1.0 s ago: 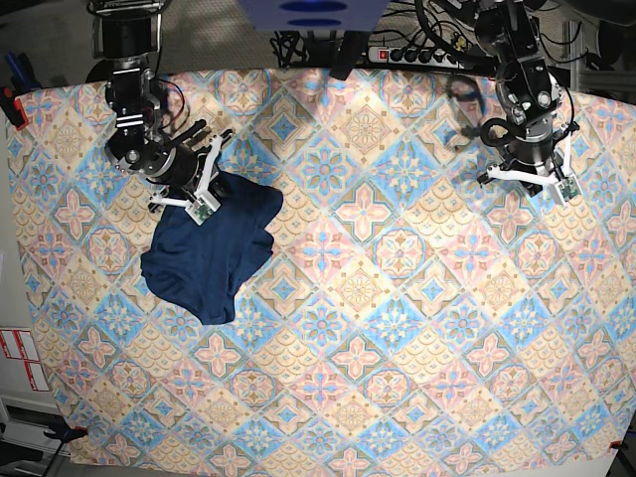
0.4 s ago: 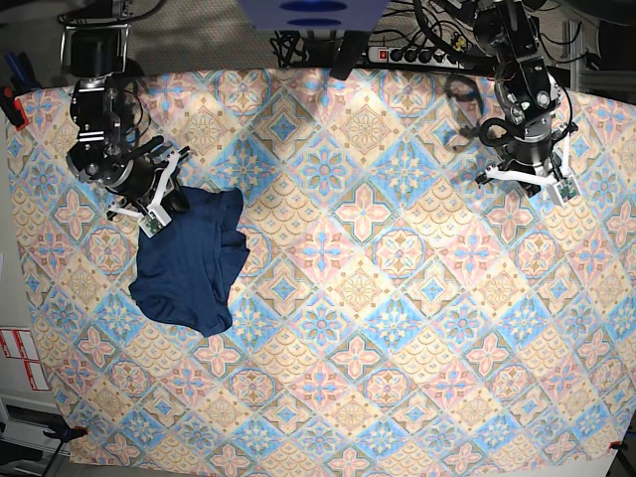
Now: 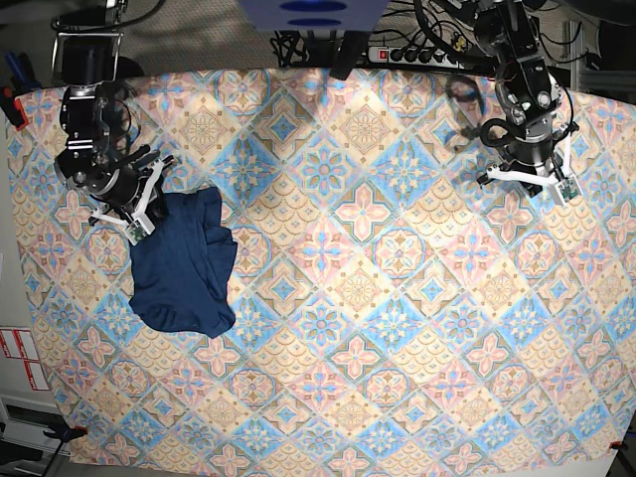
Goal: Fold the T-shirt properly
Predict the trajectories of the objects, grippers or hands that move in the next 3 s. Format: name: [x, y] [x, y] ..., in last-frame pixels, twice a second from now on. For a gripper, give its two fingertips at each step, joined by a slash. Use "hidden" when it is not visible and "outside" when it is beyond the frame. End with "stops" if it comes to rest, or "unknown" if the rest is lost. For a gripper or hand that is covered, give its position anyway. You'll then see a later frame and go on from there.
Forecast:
robot's left gripper: [526, 190]/[526, 190] [525, 188]/[525, 188] [520, 169]/[520, 169] [509, 100]/[509, 101] [453, 31]/[453, 31] [435, 15]/[435, 15] [433, 20]/[433, 20]
robot's right gripper: [162, 203]/[161, 204] [154, 206]/[153, 206] [147, 197]/[145, 198] [113, 131]/[111, 132] [126, 29]/[125, 29] outside [232, 7]/[231, 6]

